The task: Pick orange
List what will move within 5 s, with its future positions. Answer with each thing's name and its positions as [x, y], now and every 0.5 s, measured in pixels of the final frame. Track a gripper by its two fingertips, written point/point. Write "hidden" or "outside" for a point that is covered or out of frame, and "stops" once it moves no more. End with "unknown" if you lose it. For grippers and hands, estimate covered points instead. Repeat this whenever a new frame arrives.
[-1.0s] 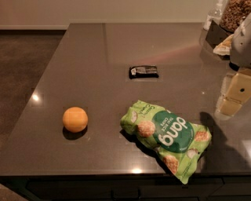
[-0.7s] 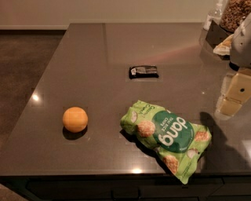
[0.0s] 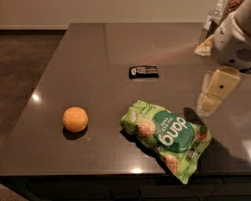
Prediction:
orange: [75, 120] [75, 120] [75, 120] [75, 120] [75, 120] [75, 120] [75, 120] [75, 120] [75, 120] [75, 116] [75, 106]
robot gripper: [203, 114]/[196, 52] [170, 118]/[163, 56] [138, 125]/[133, 63] [117, 131]/[112, 69] [100, 138]/[96, 76] [92, 143]/[90, 82] [85, 148]/[84, 87] [79, 148]/[79, 95] [78, 137]/[77, 109] [77, 131]/[77, 107] [78, 121]/[78, 97]

